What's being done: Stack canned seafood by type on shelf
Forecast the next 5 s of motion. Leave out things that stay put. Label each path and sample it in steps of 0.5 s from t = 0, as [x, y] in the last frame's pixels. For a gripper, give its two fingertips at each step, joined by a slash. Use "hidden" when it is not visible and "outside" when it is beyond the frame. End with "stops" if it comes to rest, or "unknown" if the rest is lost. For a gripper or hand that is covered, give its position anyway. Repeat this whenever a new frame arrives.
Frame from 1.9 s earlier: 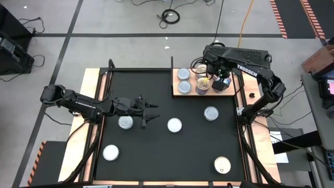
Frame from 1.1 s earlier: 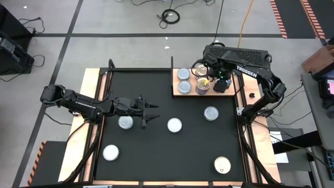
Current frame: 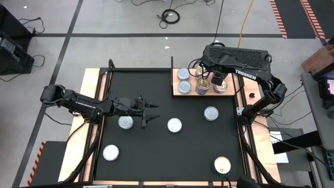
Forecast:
left gripper: [159, 107]/[160, 115] [159, 107]/[160, 115] [159, 107]/[160, 115] [159, 107]/[160, 115] [159, 107]/[160, 115] [159, 107]/[160, 115] [159, 108]/[160, 117] [159, 110]/[160, 120] [159, 116]/[158, 126] [158, 122]/[155, 132] [162, 126]/[157, 136]
right gripper: [213, 84]/[224, 80] [213, 84]/[224, 80] [213, 84]/[224, 80] [214, 85]/[225, 81] [214, 88]/[225, 82] [212, 90]/[224, 84] [211, 100]/[219, 93] [209, 122]/[208, 111] [205, 146]/[202, 134] [204, 163]/[202, 151] [207, 169]/[207, 156]

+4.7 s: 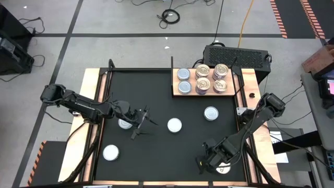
gold pull-tab can: [222, 165] [222, 165] [221, 165] hidden hidden hidden hidden [209, 146] stops
left gripper: [158, 125]/[153, 134] [165, 127]/[159, 137] [171, 130]/[165, 139] [174, 131]/[168, 141] [175, 132]/[171, 143] [176, 133]/[173, 144] [182, 141]/[178, 151] [189, 149]/[184, 158] [194, 149]/[190, 156] [197, 148]/[193, 155] [202, 147]/[198, 155]
right gripper: [205, 168]/[203, 155] [209, 169]/[209, 156] [213, 171]/[216, 158] [212, 168]/[215, 155] [207, 163]/[211, 150] [202, 157]/[206, 144] [205, 155]/[209, 142] [208, 153]/[213, 141] stops

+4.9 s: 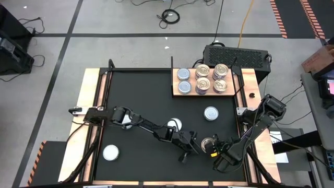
gold pull-tab can: [208, 146] [207, 145] [206, 145] [205, 145] [205, 146] [204, 146] [201, 145] [199, 145] [203, 145] [206, 145] [207, 146]
left gripper: [201, 147]/[197, 155] [203, 145]/[199, 154] [204, 143]/[200, 152] [205, 142]/[201, 152] [205, 142]/[201, 152] [204, 141]/[200, 152] [203, 141]/[198, 151] [203, 140]/[196, 150] [198, 134]/[191, 143] [194, 130]/[189, 138] [183, 130]/[179, 137]
right gripper: [207, 152]/[212, 139] [206, 152]/[211, 139] [204, 152]/[210, 139] [204, 152]/[210, 139] [203, 152]/[209, 139] [202, 152]/[208, 140] [200, 152]/[206, 140] [198, 152]/[204, 140] [198, 151]/[206, 139] [201, 152]/[209, 140] [206, 152]/[212, 140]

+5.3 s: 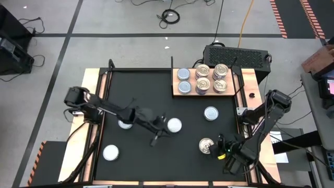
gold pull-tab can: [207, 146] [207, 146] [206, 146] [202, 147] [199, 147] hidden hidden hidden hidden hidden hidden
left gripper: [173, 131]/[170, 137] [189, 145]/[189, 153] [201, 144]/[197, 153] [200, 142]/[195, 153] [199, 141]/[194, 153] [201, 137]/[196, 147] [202, 134]/[197, 144] [196, 132]/[194, 141] [180, 132]/[178, 139] [166, 130]/[165, 134] [154, 128]/[154, 130]
right gripper: [209, 152]/[214, 141] [208, 151]/[213, 140] [207, 151]/[211, 140] [203, 153]/[207, 141] [200, 153]/[204, 141] [198, 155]/[204, 142] [198, 156]/[204, 143] [201, 155]/[206, 141] [204, 155]/[209, 141] [204, 157]/[208, 144] [203, 159]/[208, 146]

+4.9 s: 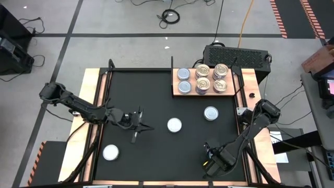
right gripper: [204, 159]/[208, 146] [201, 160]/[207, 148] [200, 161]/[206, 148] [198, 157]/[205, 144] [193, 133]/[201, 122] [188, 109]/[198, 99] [191, 98]/[202, 88] [201, 95]/[211, 86] [210, 92]/[221, 83] [214, 91]/[225, 82] [215, 90]/[225, 80]

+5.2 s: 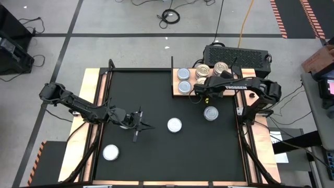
right gripper: [215, 90]/[225, 80] [215, 90]/[225, 80] [215, 89]/[225, 79] [214, 89]/[224, 78] [207, 93]/[216, 81] [194, 103]/[201, 90] [189, 100]/[196, 87] [189, 96]/[196, 83] [189, 95]/[196, 82] stops

